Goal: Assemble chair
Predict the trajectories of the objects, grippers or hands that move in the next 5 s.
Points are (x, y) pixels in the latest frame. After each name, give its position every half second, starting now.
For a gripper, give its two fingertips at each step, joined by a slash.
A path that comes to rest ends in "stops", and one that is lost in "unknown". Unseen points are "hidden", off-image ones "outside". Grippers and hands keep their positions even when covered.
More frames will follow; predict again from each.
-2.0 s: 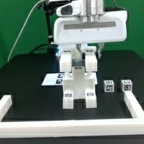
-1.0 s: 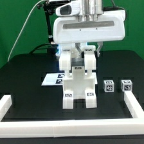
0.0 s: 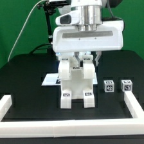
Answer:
white chair back: (76, 64) (70, 68) (70, 74) stops
white chair seat with legs: (77, 88) (72, 90) (71, 93) stops
gripper: (84, 66)/(93, 65) (78, 70)/(88, 70) (78, 72)/(88, 71) (71, 72)/(94, 71) (71, 72)/(94, 71) (93, 55)/(115, 53) (110, 58)/(131, 56) (114, 67)/(135, 65) (120, 76)/(140, 76) (123, 84)/(143, 83) (126, 87)/(139, 86)

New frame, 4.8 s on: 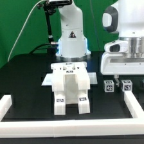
white cube nut with markers: (127, 86) (130, 86) (131, 86) (125, 74) (114, 52) (107, 46) (90, 49) (77, 56) (80, 59) (81, 61) (82, 61)
gripper: (122, 87)/(142, 86) (128, 87)/(136, 87) (128, 87)/(136, 87) (125, 82)/(133, 82) (106, 48)/(115, 47) (107, 48)/(117, 47) (83, 47)/(93, 46) (72, 58)/(81, 57) (75, 61)/(84, 60) (76, 63)/(85, 62) (77, 63)/(86, 62)

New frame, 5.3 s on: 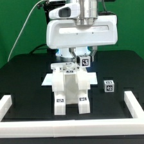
white cube nut with markers: (84, 61) (82, 61) (82, 61) (82, 61) (82, 63) (81, 64) (80, 65) (80, 65) (80, 65) (81, 65) (80, 65)
gripper: (79, 63)/(88, 62) (77, 63)/(86, 62) (77, 62)/(87, 62) (76, 63)/(85, 62) (76, 65)/(85, 64) (76, 66)/(85, 65) (70, 66)/(91, 65) (70, 66)/(92, 63) (74, 66)/(87, 65) (76, 66)/(85, 65) (76, 66)/(86, 65)

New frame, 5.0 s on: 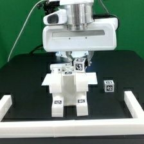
gripper: (76, 66)/(86, 65) (76, 66)/(84, 67) (73, 67)/(89, 67) (68, 67)/(91, 65) (69, 68)/(90, 65) (75, 67)/(85, 66) (75, 66)/(85, 67) (76, 66)/(87, 67) (70, 68)/(93, 67) (72, 68)/(92, 65) (77, 68)/(87, 67)

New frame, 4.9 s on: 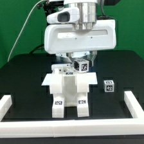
gripper: (76, 68)/(88, 67) (77, 67)/(87, 67) (78, 68)/(85, 69) (73, 68)/(94, 68) (73, 69)/(95, 67) (74, 68)/(89, 66) (77, 67)/(87, 67) (77, 67)/(87, 67) (80, 67)/(88, 68) (73, 67)/(96, 66) (72, 69)/(94, 65)

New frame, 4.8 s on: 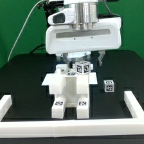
white chair back: (72, 76) (72, 76) (72, 76) (73, 76) (73, 77) (73, 77) (73, 77) (72, 77) (73, 77) stops
white chair seat with legs: (71, 96) (71, 96) (71, 96) (72, 97) (73, 97) (73, 97) (71, 97) (68, 98) (70, 98) stops
white cube nut with markers: (83, 68) (83, 68) (83, 68) (84, 68) (85, 69) (85, 69) (83, 69) (82, 70) (83, 70) (84, 71) (85, 71)
gripper: (73, 68)/(96, 66) (73, 69)/(93, 65) (78, 67)/(88, 67) (81, 67)/(90, 68) (80, 68)/(92, 68) (75, 68)/(99, 67) (69, 71)/(90, 67) (75, 70)/(85, 68) (76, 69)/(87, 69) (81, 68)/(90, 69) (74, 68)/(97, 68)

